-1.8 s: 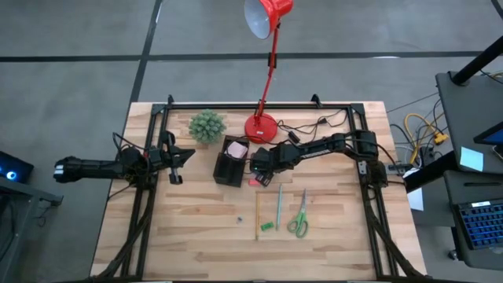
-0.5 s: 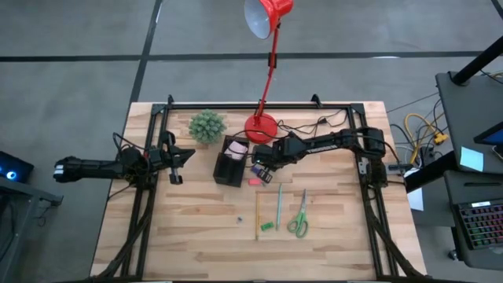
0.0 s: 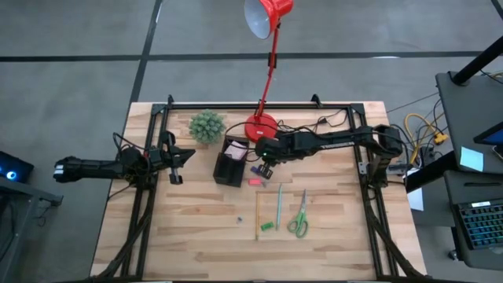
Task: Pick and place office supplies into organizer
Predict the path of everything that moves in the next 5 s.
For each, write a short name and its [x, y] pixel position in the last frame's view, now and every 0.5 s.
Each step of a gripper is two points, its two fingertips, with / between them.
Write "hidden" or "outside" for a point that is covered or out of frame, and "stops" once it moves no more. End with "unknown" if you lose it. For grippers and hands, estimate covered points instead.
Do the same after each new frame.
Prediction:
white patterned notepad: hidden [248, 148] [240, 142] [237, 141] [236, 141] [234, 142] [234, 145] [235, 147] stops
right gripper: [260, 149]/[263, 153] [251, 147]/[251, 151] [244, 142]/[243, 146] [241, 141]/[240, 145] [239, 141]/[238, 145] [237, 142]/[237, 146] [239, 142]/[237, 149] [239, 141]/[237, 151] [240, 142]/[237, 152] [243, 144]/[240, 153] [250, 148]/[247, 154]

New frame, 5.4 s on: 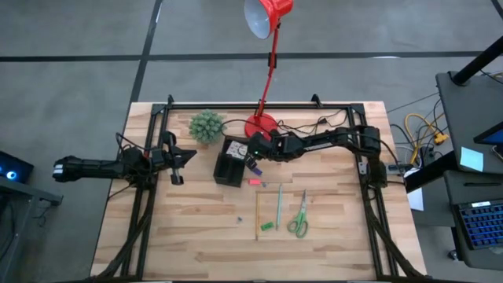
right gripper: [247, 152]/[245, 155] [244, 151]/[243, 154] [247, 146]/[246, 149] [250, 141]/[249, 144] [265, 159]/[265, 161] [279, 171]/[278, 174] [282, 166]/[282, 168] [287, 144]/[287, 146] [282, 143]/[281, 149] [273, 148]/[272, 159] [272, 154]/[271, 169]

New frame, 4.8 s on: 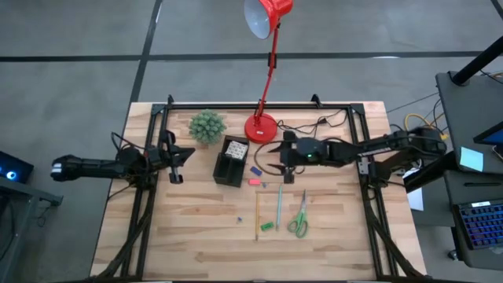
right gripper: [268, 151]/[267, 165] [277, 160]/[277, 175] [280, 184]/[280, 197] [287, 193]/[288, 211] [288, 196]/[288, 213] [290, 203]/[289, 220] [292, 209]/[290, 226] [293, 211]/[290, 228] [293, 213]/[290, 231] [297, 219]/[296, 236] [299, 223]/[301, 240]

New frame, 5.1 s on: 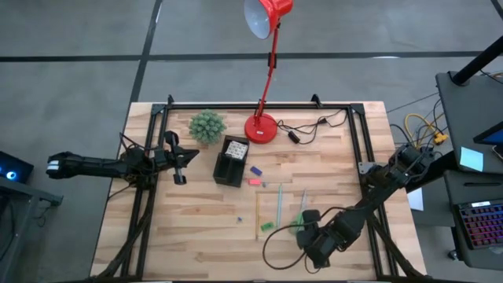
right gripper: [299, 223]/[302, 240] [299, 223]/[303, 239] [299, 224]/[304, 239] [299, 224]/[305, 238] [298, 225]/[304, 238] [298, 226]/[303, 237] [297, 227]/[301, 236] [297, 228]/[300, 234] [297, 230]/[299, 233] stops

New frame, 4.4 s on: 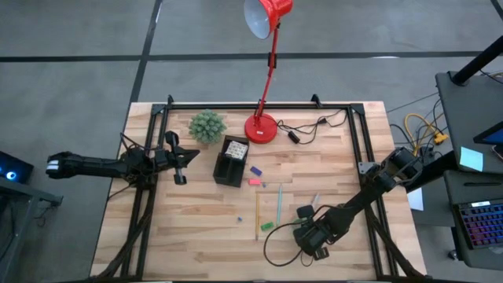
green-handled scissors: [306, 217] [303, 214] [300, 212] [295, 208] [286, 204] [276, 199] [263, 189] [254, 180] [242, 173] [238, 172] [231, 169]
right gripper: [297, 230]/[299, 233] [295, 228]/[297, 231] [292, 226]/[294, 229] [287, 223]/[288, 226] [277, 219]/[278, 222] [267, 214]/[267, 217] [254, 202]/[254, 205] [247, 193]/[247, 196] [239, 185]/[239, 188] [237, 182]/[237, 185] [231, 178]/[231, 181]

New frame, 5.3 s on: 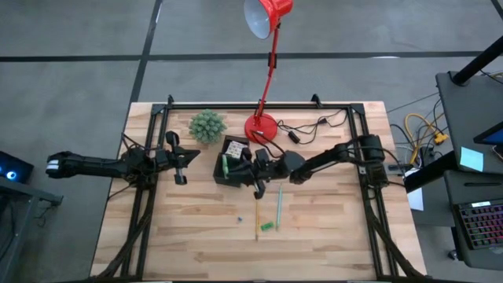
right gripper: [226, 175]/[226, 178] [222, 170]/[222, 173] [219, 165]/[219, 168] [214, 165]/[214, 168] [213, 167]/[213, 170] [213, 169]/[213, 172] [215, 170]/[215, 173] [217, 169]/[218, 174] [219, 168]/[221, 174] [221, 167]/[223, 175] [224, 164]/[226, 177]

